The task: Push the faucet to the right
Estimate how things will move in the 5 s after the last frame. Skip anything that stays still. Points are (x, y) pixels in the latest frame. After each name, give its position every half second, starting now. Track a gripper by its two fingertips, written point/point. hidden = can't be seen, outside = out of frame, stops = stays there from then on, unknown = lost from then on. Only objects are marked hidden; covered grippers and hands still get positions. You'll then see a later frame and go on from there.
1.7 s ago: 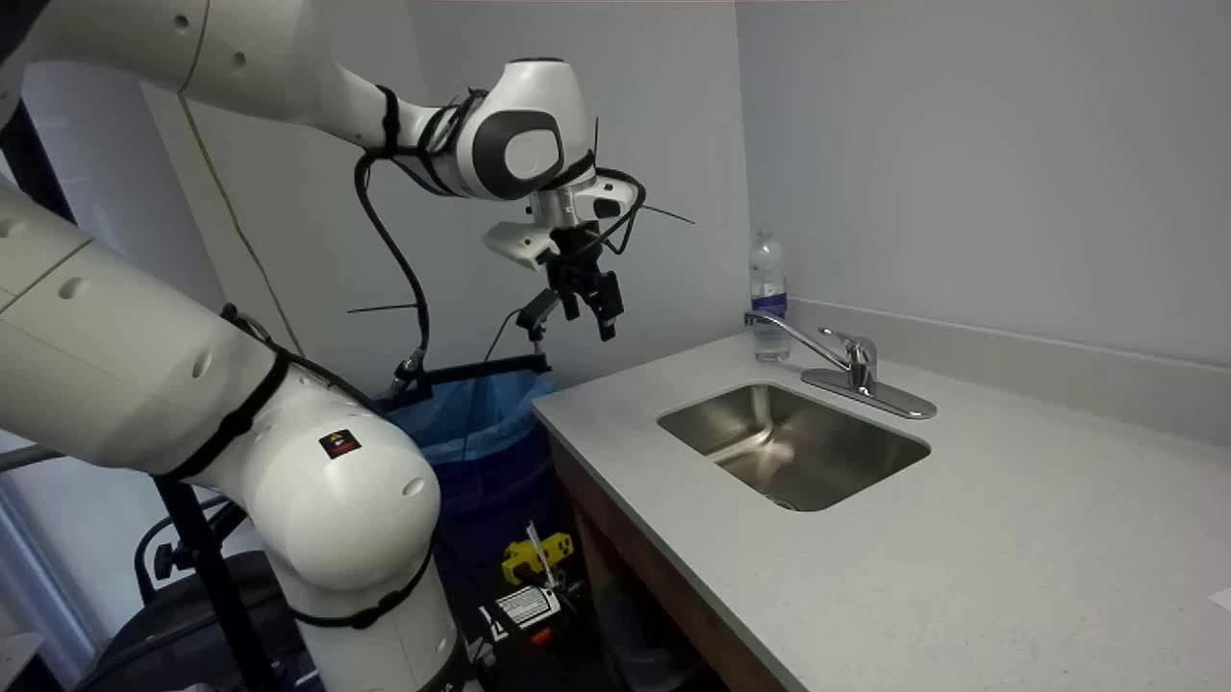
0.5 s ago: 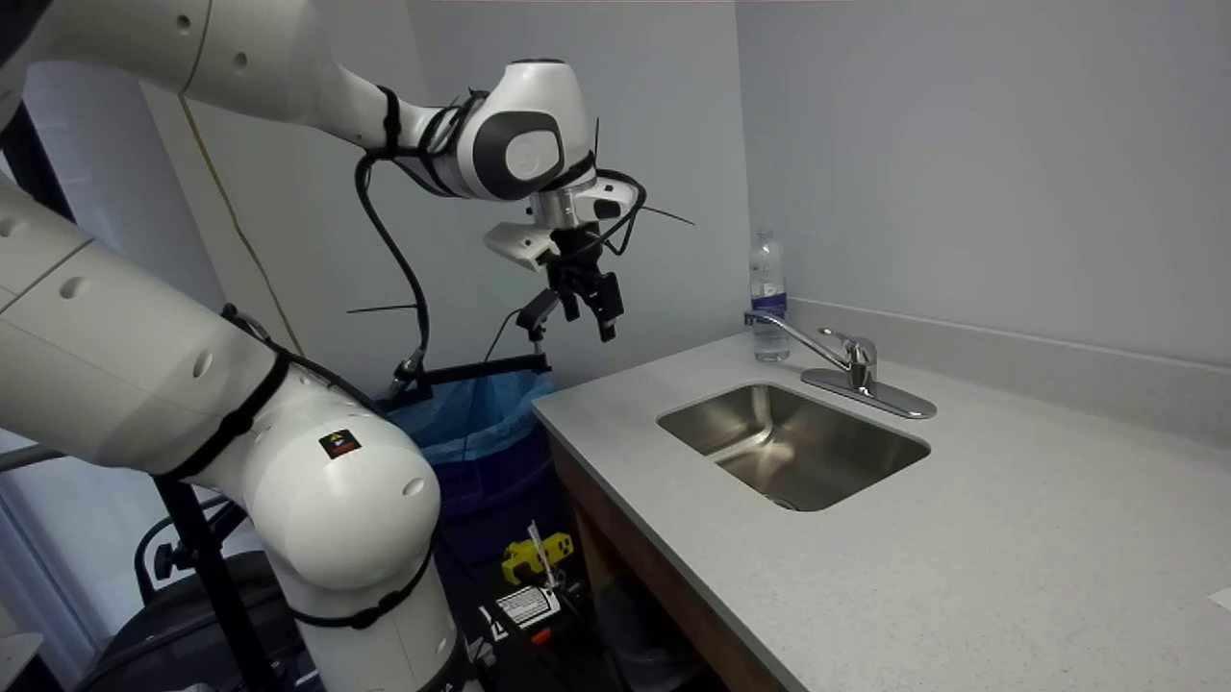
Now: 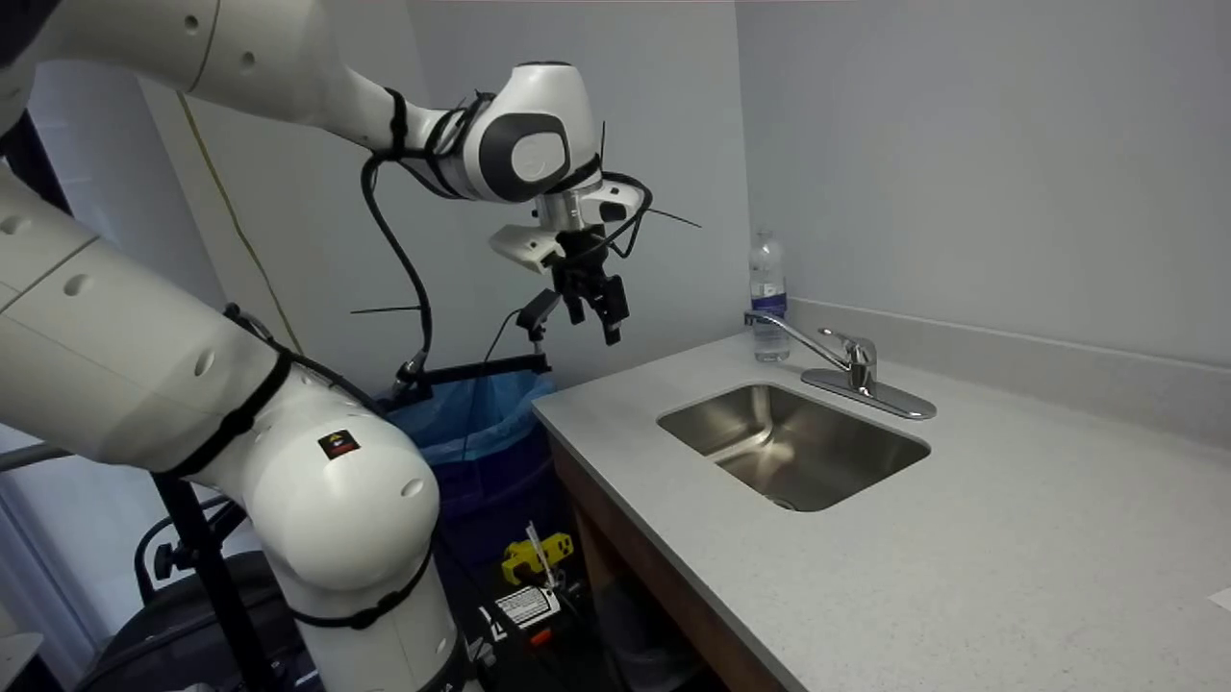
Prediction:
gripper: (613, 340)/(580, 322) (664, 337)/(628, 321) (700, 316)/(655, 303) (699, 319)/(655, 306) (714, 317)/(669, 305) (765, 311)/(716, 306) (773, 305)/(728, 301) (782, 300)/(739, 294) (773, 305)/(732, 297) stops

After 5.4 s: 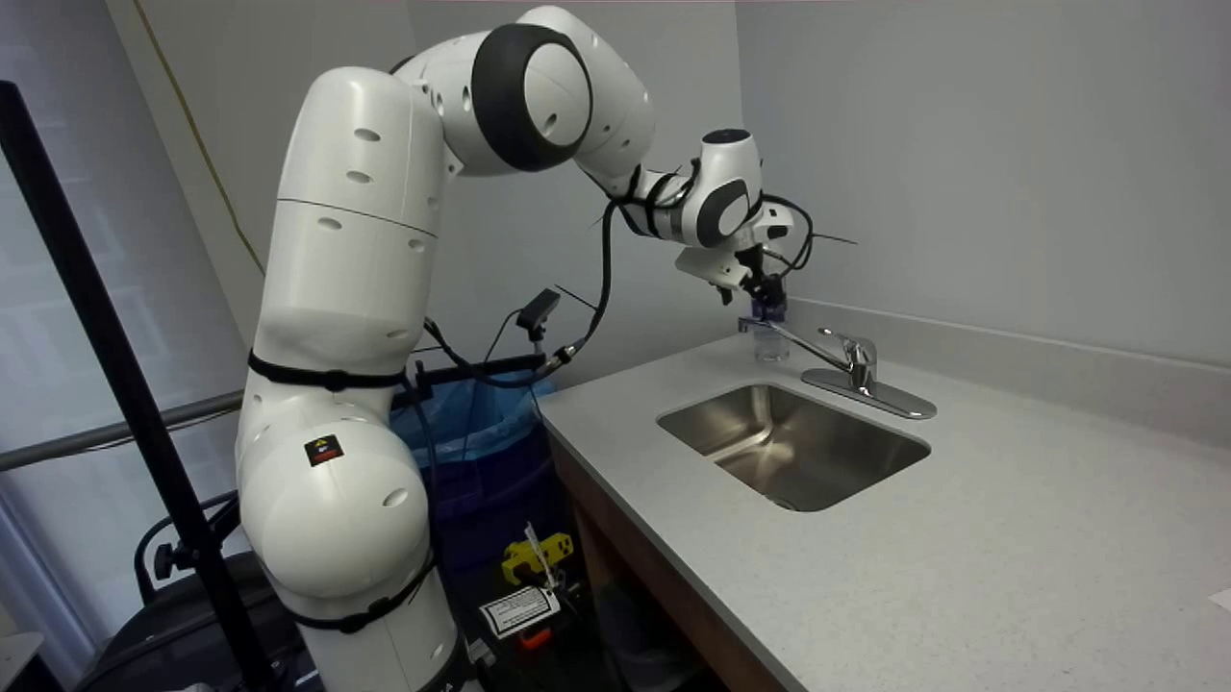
chrome faucet spout: (796, 340) (796, 346) (807, 353) (824, 359) (836, 361) stops
gripper: (766, 317)/(729, 303) (767, 326)/(731, 311) (783, 339)/(746, 323) (807, 346)/(769, 330) (844, 344)/(805, 328) (896, 336)/(853, 321) (881, 316)/(839, 302) (847, 276)/(807, 264) (807, 244)/(768, 234) (780, 228)/(740, 218) (768, 233)/(729, 222)

